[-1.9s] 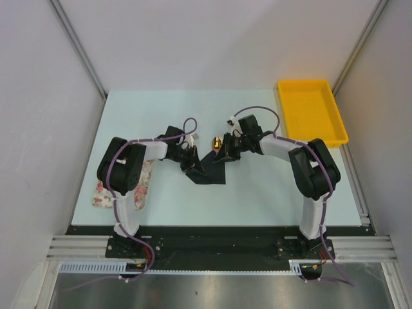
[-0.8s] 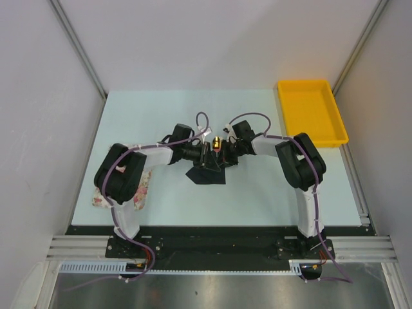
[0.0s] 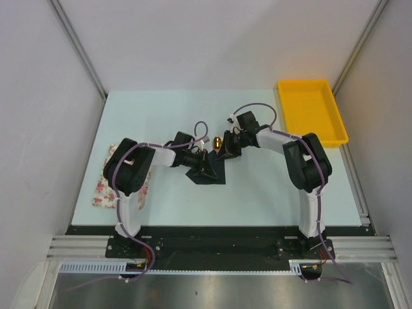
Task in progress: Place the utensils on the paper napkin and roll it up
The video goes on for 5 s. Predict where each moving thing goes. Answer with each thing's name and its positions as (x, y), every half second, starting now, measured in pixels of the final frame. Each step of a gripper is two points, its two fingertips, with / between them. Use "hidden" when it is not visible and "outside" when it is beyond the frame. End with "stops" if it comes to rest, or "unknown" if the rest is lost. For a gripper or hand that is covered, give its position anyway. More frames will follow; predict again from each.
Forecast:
robot's left gripper: (217, 178)/(217, 178) (217, 178)/(217, 178) (216, 175)/(216, 175) (212, 179)/(214, 179) (183, 173)/(192, 171) (199, 176)/(205, 174) (204, 166)/(210, 165) (200, 176)/(205, 174) (199, 182)/(203, 176) (201, 174)/(204, 171) (211, 171)/(212, 170)
robot's right gripper: (216, 159)/(217, 159) (216, 166)/(217, 166) stops

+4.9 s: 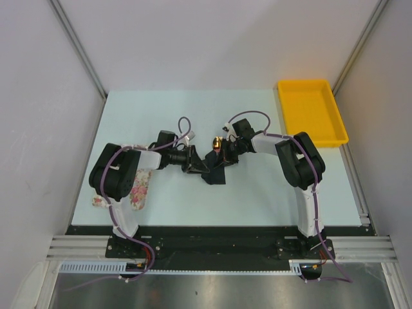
robot's left gripper: (208, 172)/(209, 171) (214, 176)/(215, 175) (214, 176)/(214, 176) (213, 176)/(213, 176) (214, 176)/(214, 176) (222, 173)/(222, 173) (226, 173)/(226, 173) (210, 174)/(213, 172) (207, 176)/(212, 173) (208, 177)/(208, 177) (208, 177)/(208, 177)

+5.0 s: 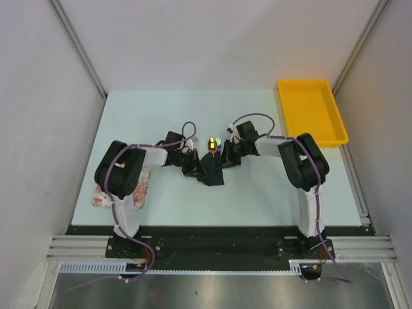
robot's left gripper: (208, 177)/(208, 177) (207, 177)/(207, 177) (206, 178)/(206, 178) (207, 177)/(207, 177) (215, 174)/(215, 174) (216, 176)/(216, 176) (215, 177)/(215, 177) (215, 177)/(215, 177) (217, 177)/(217, 177) (219, 177)/(219, 177) (219, 177)/(226, 177)
robot's right gripper: (216, 168)/(216, 168) (216, 168)/(217, 168) (214, 169)/(214, 170) (212, 171)/(212, 171) (212, 172)/(212, 172) (211, 171)/(212, 171) (216, 158)/(217, 158) (215, 164)/(216, 164) (215, 164)/(216, 164) (215, 164)/(215, 164) (218, 156)/(224, 159)

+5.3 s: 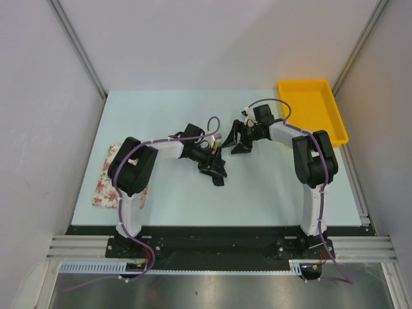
robot's left gripper: (219, 177)/(227, 177) (218, 177)/(227, 177) (218, 177)/(226, 177) (217, 176)/(223, 176) (216, 168)/(220, 167) (219, 176)/(221, 175) (217, 181)/(219, 181) (217, 181)/(220, 181) (217, 181)/(222, 179) (217, 174)/(222, 173) (218, 185)/(219, 184)
robot's right gripper: (222, 147)/(231, 153) (218, 163)/(226, 166) (227, 166)/(228, 166) (228, 169)/(228, 169) (228, 171)/(228, 171) (227, 172)/(227, 172) (226, 162)/(231, 164) (222, 162)/(224, 162) (224, 171)/(225, 171) stops

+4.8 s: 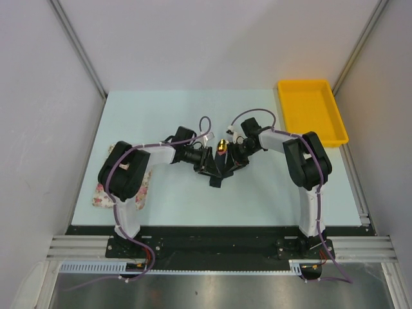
dark paper napkin: (221, 170) (221, 172) (221, 172) (221, 172) (221, 172) (221, 172) (221, 172) (221, 172) (220, 171) (220, 162) (219, 146)
iridescent gold spoon: (219, 163) (219, 163) (218, 163) (218, 162) (218, 162) (217, 162) (217, 162) (218, 162) (217, 161) (218, 153) (214, 133)
iridescent metal fork: (221, 163) (221, 163) (221, 163) (220, 162) (220, 162) (220, 162) (220, 162) (220, 162) (220, 161) (221, 154) (218, 134)
robot's left gripper: (219, 177)/(221, 176) (217, 187)/(218, 187) (218, 187)/(218, 187) (219, 182)/(219, 182) (219, 181)/(220, 181) (218, 185)/(218, 185) (218, 185)/(218, 185) (218, 185)/(218, 185) (217, 182)/(217, 182) (194, 152)/(204, 151) (180, 124)/(194, 129)
robot's right gripper: (225, 172)/(227, 173) (225, 170)/(228, 170) (220, 163)/(222, 163) (221, 168)/(222, 168) (221, 168)/(222, 168) (223, 147)/(228, 149) (219, 158)/(225, 160) (220, 162)/(223, 163) (222, 162)/(222, 162) (222, 154)/(222, 154) (220, 136)/(220, 136)

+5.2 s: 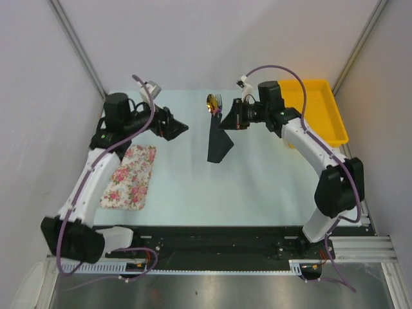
dark paper napkin: (218, 141) (220, 147) (217, 159) (216, 162) (216, 163) (215, 161) (212, 159) (211, 159) (209, 159) (212, 150) (215, 136)
iridescent gold spoon: (212, 127) (211, 132) (207, 144) (206, 148) (206, 149) (205, 150) (204, 147) (202, 147) (204, 148) (205, 138) (205, 124)
iridescent metal fork: (216, 127) (215, 131) (211, 142) (210, 146) (210, 147) (209, 148) (208, 144) (207, 144) (209, 146) (209, 136) (208, 122)
robot's left gripper: (174, 116)/(188, 126) (187, 130)/(194, 144) (205, 143)/(207, 156) (212, 146)/(212, 156) (215, 151)/(214, 155) (213, 153)/(213, 153) (212, 150)/(212, 150) (211, 151)/(211, 151) (214, 156)/(214, 156) (215, 143)/(215, 143) (212, 128)/(212, 128)
robot's right gripper: (218, 128)/(218, 128) (217, 131)/(217, 131) (212, 142)/(212, 142) (211, 146)/(211, 146) (210, 147)/(210, 147) (215, 150)/(219, 139) (227, 169)/(230, 161) (228, 164)/(228, 164) (214, 165)/(214, 165) (227, 143)/(229, 140) (232, 128)/(238, 124)

